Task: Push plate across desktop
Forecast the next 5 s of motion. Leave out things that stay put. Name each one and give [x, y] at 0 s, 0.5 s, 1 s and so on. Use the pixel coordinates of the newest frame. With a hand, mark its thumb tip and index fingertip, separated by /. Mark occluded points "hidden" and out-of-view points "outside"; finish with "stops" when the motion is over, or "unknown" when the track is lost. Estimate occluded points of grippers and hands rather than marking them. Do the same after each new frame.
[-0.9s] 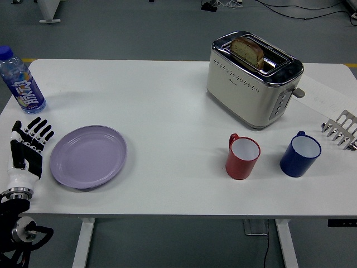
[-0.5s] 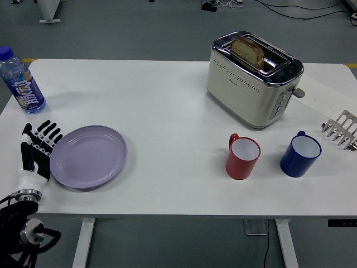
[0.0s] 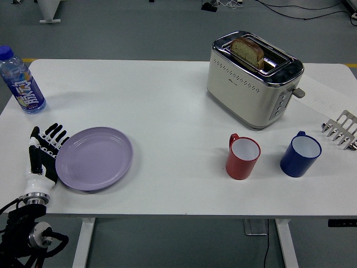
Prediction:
purple plate: [94, 159] [103, 158] [114, 159] [127, 160] [137, 160] [145, 162] [151, 162] [160, 165] [168, 166] [173, 166] [173, 166]
black and white robot hand: [37, 127]/[57, 124] [46, 128]/[65, 125] [58, 129]/[76, 124] [71, 127]/[89, 123] [83, 127]/[100, 122] [92, 128]/[108, 123] [99, 127]/[115, 122] [109, 128]/[125, 124] [119, 127]/[135, 123] [127, 126]/[143, 123] [114, 120]/[131, 116]

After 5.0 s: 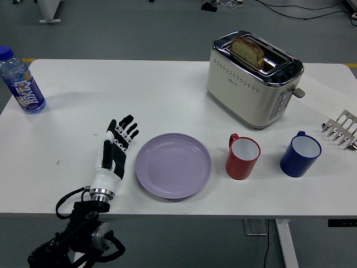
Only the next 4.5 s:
black and white robot hand: [114, 120]/[131, 116] [55, 102]/[72, 97] [21, 103]/[39, 102] [7, 107]/[27, 106] [3, 104]/[23, 104] [0, 104]/[20, 104] [0, 104]/[19, 103] [0, 107]/[20, 106] [0, 109]/[20, 109] [0, 109]/[18, 108]

